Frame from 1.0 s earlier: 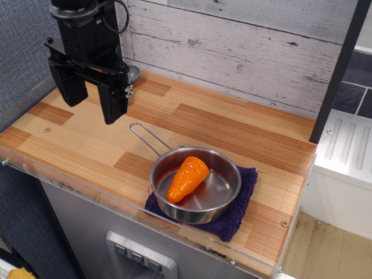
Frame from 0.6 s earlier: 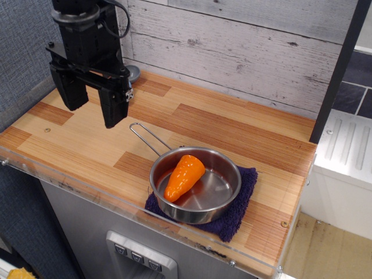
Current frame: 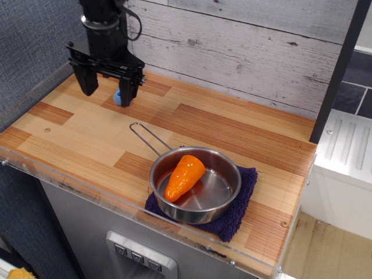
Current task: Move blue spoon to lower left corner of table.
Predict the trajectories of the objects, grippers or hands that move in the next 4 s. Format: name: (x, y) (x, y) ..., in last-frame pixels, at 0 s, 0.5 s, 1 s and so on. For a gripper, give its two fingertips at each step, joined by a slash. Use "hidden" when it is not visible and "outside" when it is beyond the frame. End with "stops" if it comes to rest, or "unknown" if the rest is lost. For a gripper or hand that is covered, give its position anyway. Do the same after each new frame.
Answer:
blue spoon with gray bowl: (127, 85) (127, 85) (123, 87) (102, 84) (87, 89) (79, 103) (71, 118) (65, 130) (65, 130)
black robot gripper: (90, 93)/(127, 104) (95, 100)/(132, 105) (108, 108)/(128, 110) (86, 108)/(107, 111) (68, 108)/(92, 113) (55, 110)/(85, 118) (42, 112)/(77, 124) (37, 109)/(76, 123) (62, 85)/(101, 98)

